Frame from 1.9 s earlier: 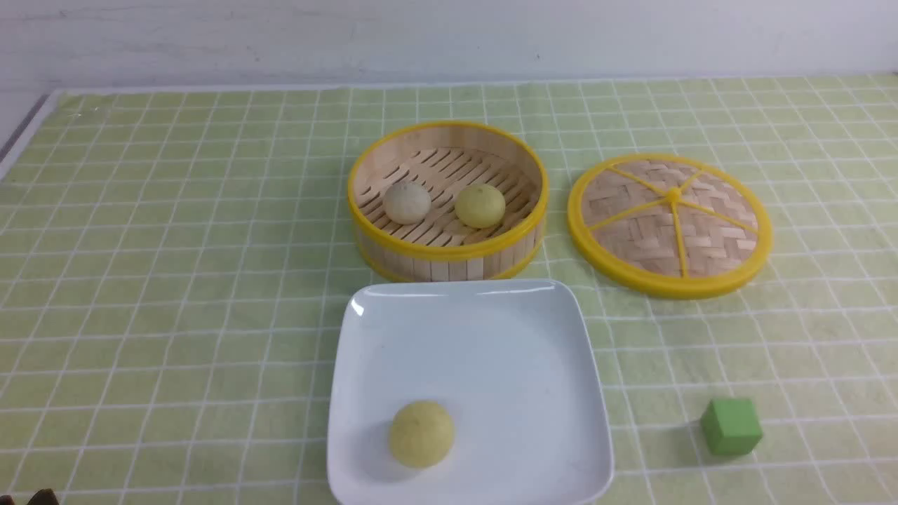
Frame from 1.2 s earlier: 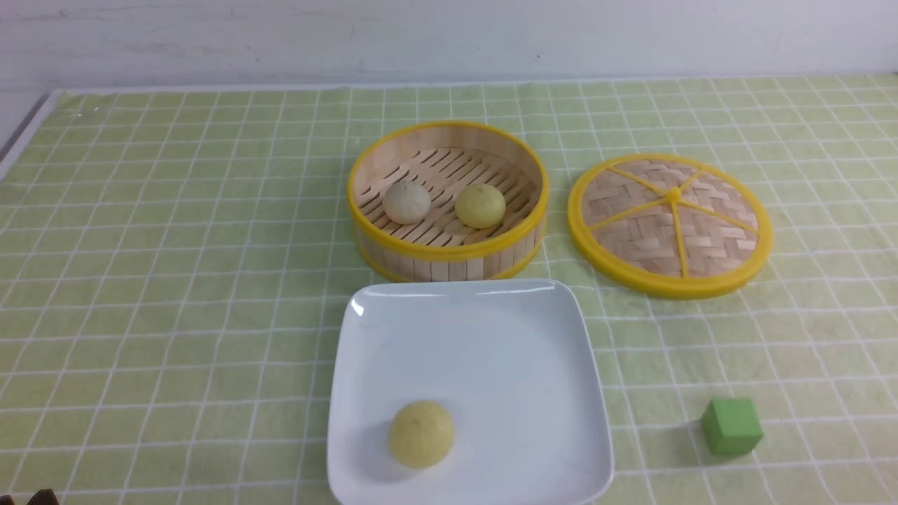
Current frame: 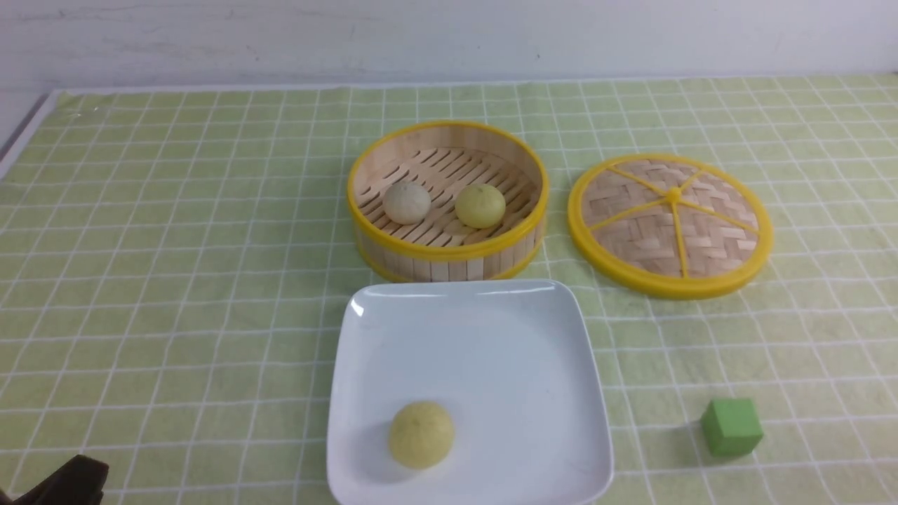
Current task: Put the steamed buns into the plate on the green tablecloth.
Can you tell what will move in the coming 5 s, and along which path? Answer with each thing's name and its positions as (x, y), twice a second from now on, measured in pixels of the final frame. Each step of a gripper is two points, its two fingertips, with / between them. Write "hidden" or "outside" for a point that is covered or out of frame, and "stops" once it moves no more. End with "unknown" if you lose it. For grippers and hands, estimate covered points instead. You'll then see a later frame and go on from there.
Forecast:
yellow steamed bun: (480, 205) (480, 205) (480, 205) (480, 205) (489, 199) (560, 209) (541, 333) (528, 371) stops
white steamed bun: (406, 202) (406, 202) (406, 202) (406, 202) (406, 202) (406, 202) (406, 202) (406, 202) (406, 202) (406, 202) (395, 177)
robot's left gripper: (85, 495)/(91, 471) outside outside (136, 473)/(158, 464) (130, 464)/(165, 450) (131, 458)/(164, 445) (126, 443)/(159, 431) (166, 385)/(172, 383) (309, 229)/(328, 221) (389, 170)/(426, 173) (399, 190)/(402, 190)
robot's right gripper: outside outside (665, 414)/(667, 414) (498, 226)/(523, 218) (481, 203)/(487, 200) (573, 139)/(575, 138) (497, 370)/(540, 350) (634, 246)/(661, 230) (823, 443)/(823, 443) (812, 446)/(813, 446) (813, 447)/(814, 446)

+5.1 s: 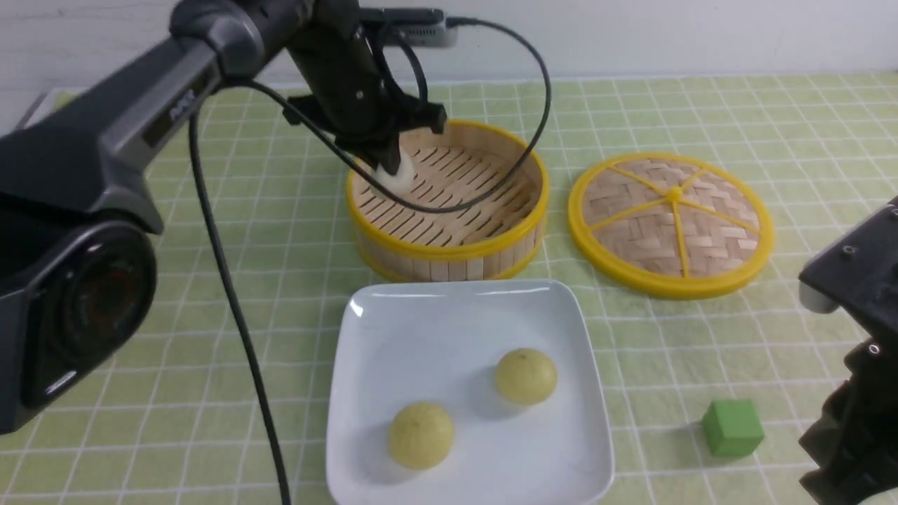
white steamed bun: (393, 173) (383, 310) (400, 348) (395, 355) stops
robot's left gripper: (388, 162)/(391, 162) (381, 296)/(385, 297) (382, 332)/(430, 335) (365, 272)/(414, 280) (388, 276)/(388, 276) (388, 277)/(388, 277) (390, 261)/(391, 261) (323, 139)/(326, 139) (125, 136)/(128, 137) (112, 448)/(115, 449) (159, 331)/(162, 331)
robot's right gripper: (813, 448)/(814, 447) (810, 456)/(812, 454) outside outside outside outside outside outside outside stops

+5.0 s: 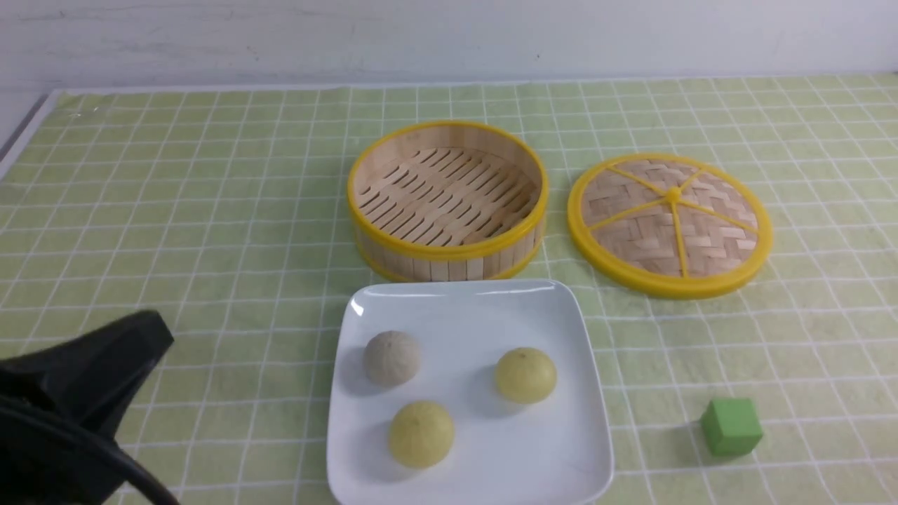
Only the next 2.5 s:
robot's left gripper: (159, 331)/(162, 331) (148, 306)/(152, 306) (69, 462)/(77, 462) outside stops

